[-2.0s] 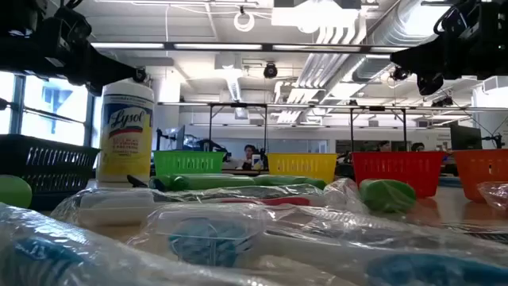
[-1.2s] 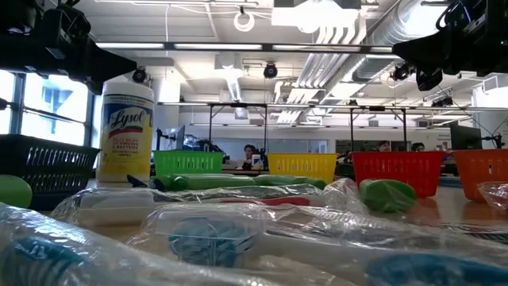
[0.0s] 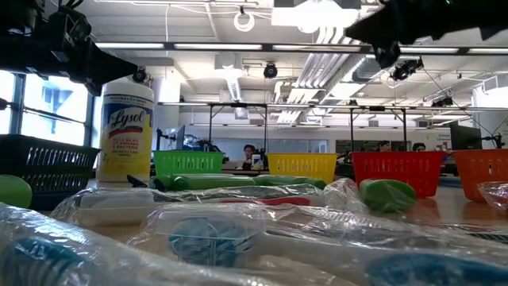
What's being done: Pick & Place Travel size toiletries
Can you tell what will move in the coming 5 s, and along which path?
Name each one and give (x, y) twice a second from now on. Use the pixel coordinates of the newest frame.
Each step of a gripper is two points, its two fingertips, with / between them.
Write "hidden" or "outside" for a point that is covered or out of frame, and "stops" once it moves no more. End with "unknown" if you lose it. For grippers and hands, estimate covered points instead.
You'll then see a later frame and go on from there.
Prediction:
small green bottle: (289, 185) (289, 185) (289, 185) (289, 185) (289, 185) (289, 185) (289, 183) (288, 182) (300, 140) (314, 94) (305, 127)
robot's left gripper: (139, 66)/(139, 66) (135, 59)/(135, 59) outside (232, 47)/(231, 44) (286, 119)/(267, 116) (302, 151)/(277, 153) (305, 178)/(280, 184) (297, 175)/(282, 179) (295, 139)/(288, 139) (326, 68)/(331, 62) (307, 126)/(314, 122)
robot's right gripper: (343, 31)/(343, 31) (356, 19)/(356, 19) (369, 39)/(369, 39) (371, 38)/(371, 39) (373, 36)/(373, 37) stops

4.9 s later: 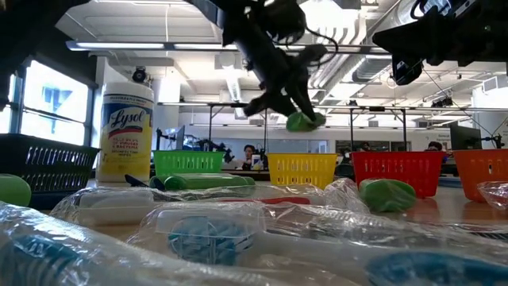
small green bottle: (306, 122) (305, 150) (304, 179) stops
robot's left gripper: (308, 117)/(314, 112) (307, 144)/(315, 139) (301, 146)/(322, 133) (254, 6)/(255, 1) outside (129, 44)/(129, 44) (127, 44)/(127, 44) stops
robot's right gripper: (373, 36)/(373, 36) (376, 33)/(376, 33) (376, 33)/(376, 33) (376, 35)/(376, 35) (376, 37)/(376, 38) (361, 52)/(361, 52) (330, 35)/(330, 35) (273, 53)/(273, 53) (213, 97)/(207, 110) (212, 184)/(205, 181) (203, 193)/(199, 189)

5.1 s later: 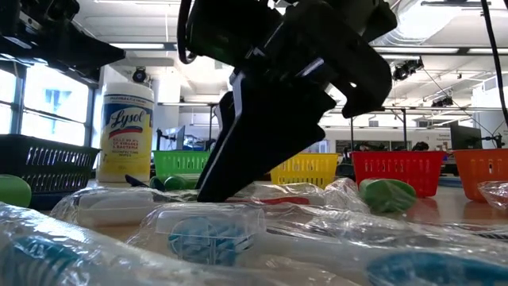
red toothbrush in clear wrapper: (192, 205) hidden hidden hidden (374, 14) (353, 31) (287, 38) (216, 76) (198, 129) (203, 124) (212, 129)
robot's right gripper: (201, 192)/(197, 188) (195, 208)/(193, 205) outside outside outside (365, 11)/(364, 11) (277, 28)/(277, 28) (206, 76)/(206, 76) (192, 123)/(192, 123) (193, 108)/(193, 108) (203, 128)/(203, 128)

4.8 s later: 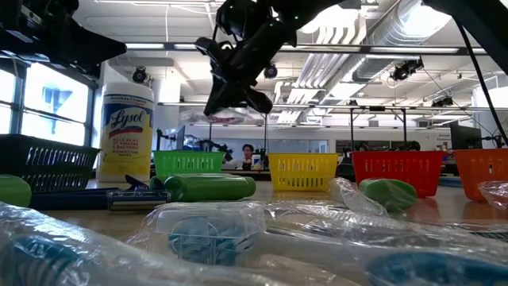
red toothbrush in clear wrapper: (214, 116) (209, 148) (210, 148) (211, 150) (212, 151) (212, 152) (209, 153) stops
robot's right gripper: (205, 113)/(205, 113) (197, 142)/(197, 142) (192, 137)/(196, 140) (190, 135)/(200, 142) (183, 114)/(191, 117) (175, 143)/(175, 143) (188, 147)/(188, 147) (181, 142)/(181, 142) (187, 146)/(187, 146) (187, 146)/(187, 146) (185, 141)/(185, 141)

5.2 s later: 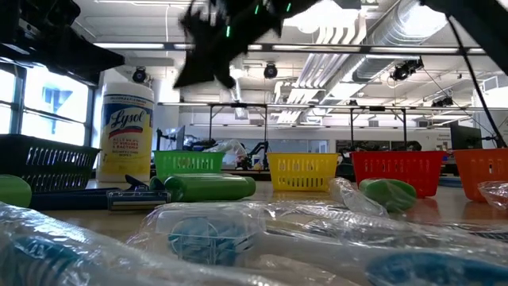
red toothbrush in clear wrapper: (206, 153) (206, 153) (206, 153) (206, 153) (206, 153) (206, 153) (208, 154) (218, 133) (215, 137) (210, 148) (205, 155)
robot's left gripper: (126, 54)/(126, 54) (125, 60)/(125, 60) (126, 58)/(126, 58) (163, 41)/(163, 41) (210, 105)/(205, 103) (209, 146)/(196, 149) (212, 155)/(201, 158) (217, 144)/(215, 144) (222, 149)/(222, 149) (215, 158)/(212, 158) (216, 137)/(207, 137)
robot's right gripper: (172, 80)/(172, 80) outside outside (380, 8)/(379, 8) (391, 1)/(391, 1) (391, 8)/(391, 8) stops

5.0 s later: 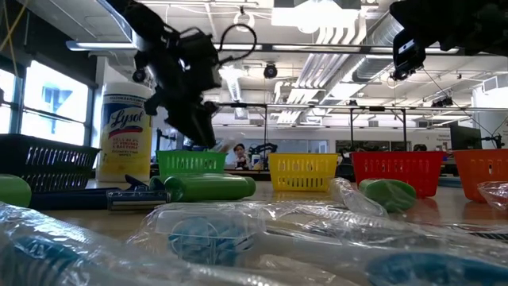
blue disposable razor: (100, 191) (100, 191) (100, 191) (100, 191) (101, 191) (101, 191) (119, 149) (98, 40) (11, 84) (9, 127) hidden
black plastic basket: (43, 169) (43, 169) (43, 169) (41, 169) (37, 168) (34, 167) stops
robot's left gripper: (216, 137)/(207, 137) (189, 79)/(185, 69) (152, 93)/(151, 91) (125, 168)/(132, 167) (114, 188)/(121, 191) (122, 196)/(124, 197) (149, 142)/(150, 142) (126, 39)/(126, 38) (9, 79)/(9, 80) (1, 127)/(1, 127) (8, 147)/(8, 151)

